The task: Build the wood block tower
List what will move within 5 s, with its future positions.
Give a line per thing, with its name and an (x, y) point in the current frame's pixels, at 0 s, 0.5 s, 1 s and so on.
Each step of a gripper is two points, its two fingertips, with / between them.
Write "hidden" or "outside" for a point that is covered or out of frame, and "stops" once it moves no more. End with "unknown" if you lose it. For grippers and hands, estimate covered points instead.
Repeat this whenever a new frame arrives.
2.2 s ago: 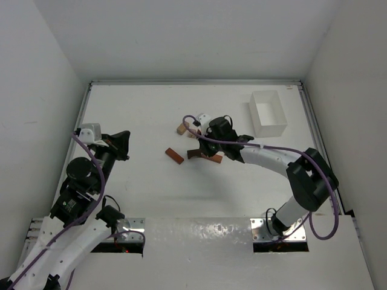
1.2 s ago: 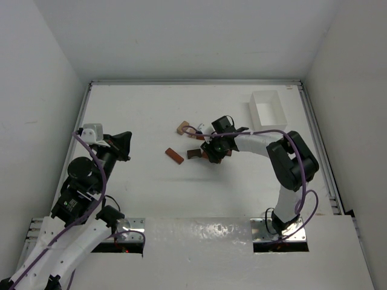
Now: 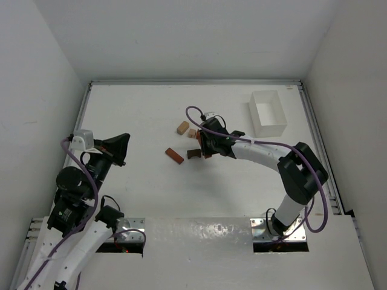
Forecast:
reddish-brown wooden plank: (206, 149) (202, 150) (200, 151) stops
robot's left gripper: (129, 132)/(129, 132) (127, 135)/(127, 135) (127, 136)/(127, 136) (127, 136)/(127, 136) (126, 136)/(126, 136) (126, 136)/(126, 136) (126, 136)/(126, 136) (125, 136)/(125, 136) (121, 135)/(121, 135) (130, 132)/(130, 132) (137, 135)/(137, 135)
robot's right gripper: (204, 149)/(209, 148) (198, 151)/(203, 150) (198, 151)/(203, 151) (198, 153)/(203, 152) (197, 153)/(202, 152) (197, 153)/(202, 152) (196, 153)/(202, 152) (194, 152)/(203, 152) (201, 141)/(205, 141) (184, 140)/(184, 140) (172, 154)/(179, 148)

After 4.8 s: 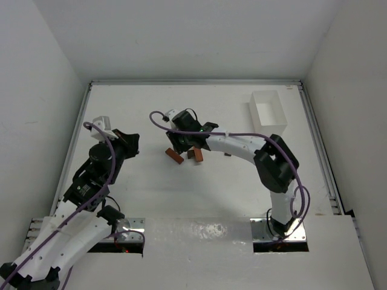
reddish-brown wooden plank: (174, 156) (174, 156) (174, 156) (175, 153) (183, 145) (188, 149) (190, 151) stops
robot's left gripper: (137, 133)/(137, 133) (130, 133)/(130, 133) (127, 133)/(127, 133) (124, 133)/(124, 133) (129, 135)/(129, 135) (132, 136)/(132, 136) (132, 136)/(132, 136) (133, 136)/(133, 136) (133, 137)/(133, 137) (133, 137)/(133, 137) (155, 142)/(155, 142)
robot's right gripper: (176, 149)/(181, 145) (171, 158)/(178, 152) (172, 155)/(176, 152) (173, 151)/(177, 149) (182, 141)/(186, 139) (189, 147)/(194, 147) (189, 147)/(193, 147) (188, 148)/(193, 147) (188, 149)/(193, 148) (188, 148)/(194, 147) (200, 135)/(200, 135)

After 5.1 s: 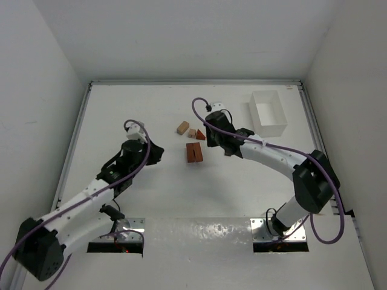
robot's left gripper: (162, 148)/(162, 148) (179, 152)/(179, 152) (183, 151)/(183, 151) (184, 151)/(184, 151) (185, 151)/(185, 151) (186, 151)/(186, 151) (185, 150)/(185, 150) (166, 127)/(166, 127) (149, 138)/(149, 138) (151, 140)/(151, 140) (152, 140)/(152, 140)
robot's right gripper: (208, 137)/(208, 137) (205, 148)/(205, 148) (205, 149)/(205, 149) (204, 150)/(204, 150) (203, 150)/(203, 150) (203, 151)/(203, 151) (204, 152)/(204, 152) (200, 128)/(202, 127) (177, 127)/(187, 114) (176, 134)/(185, 121) (178, 130)/(185, 123)

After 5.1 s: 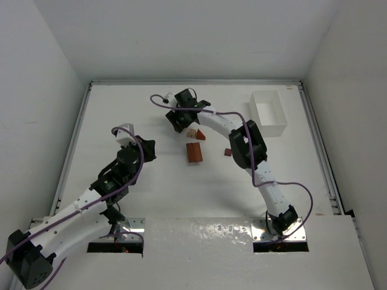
robot's left gripper: (152, 140)/(152, 140) (156, 145)/(156, 145) (156, 146)/(156, 146) (156, 146)/(156, 146) (156, 146)/(156, 146) (156, 146)/(156, 146) (157, 146)/(157, 146) (157, 146)/(157, 146) (157, 147)/(157, 147) (155, 146)/(155, 146) (152, 145)/(152, 145)
robot's right gripper: (177, 128)/(185, 121) (194, 117)/(206, 114) (187, 143)/(198, 140) (188, 148)/(200, 145) (188, 150)/(200, 146) (188, 150)/(200, 148) (189, 149)/(200, 147) (188, 149)/(201, 147) (187, 149)/(202, 145) (194, 133)/(197, 133) (183, 122)/(193, 119)

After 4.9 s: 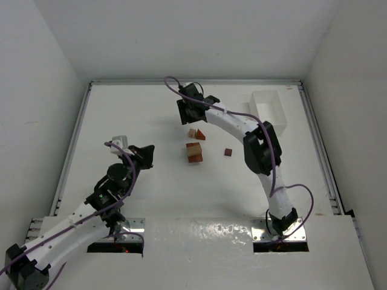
small tan cube: (192, 134) (192, 134) (192, 134) (196, 130) (199, 132) (196, 148) stops
robot's right gripper: (185, 120)/(192, 118) (186, 129)/(197, 125) (189, 131)/(195, 129) (191, 126)/(196, 125) (194, 128)/(199, 126) (192, 144)/(198, 142) stops

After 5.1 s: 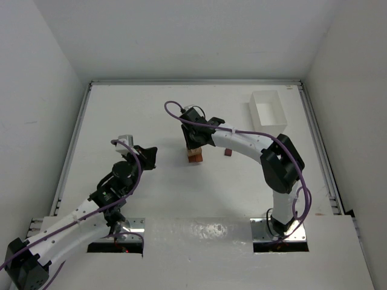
robot's right gripper: (191, 144)/(196, 143) (190, 145)/(197, 142) (208, 133)/(209, 133) (227, 154)/(237, 152) (225, 151)/(234, 151) (227, 152)/(232, 152) (206, 135)/(211, 134) (196, 145)/(201, 143) (193, 146)/(198, 144) stops

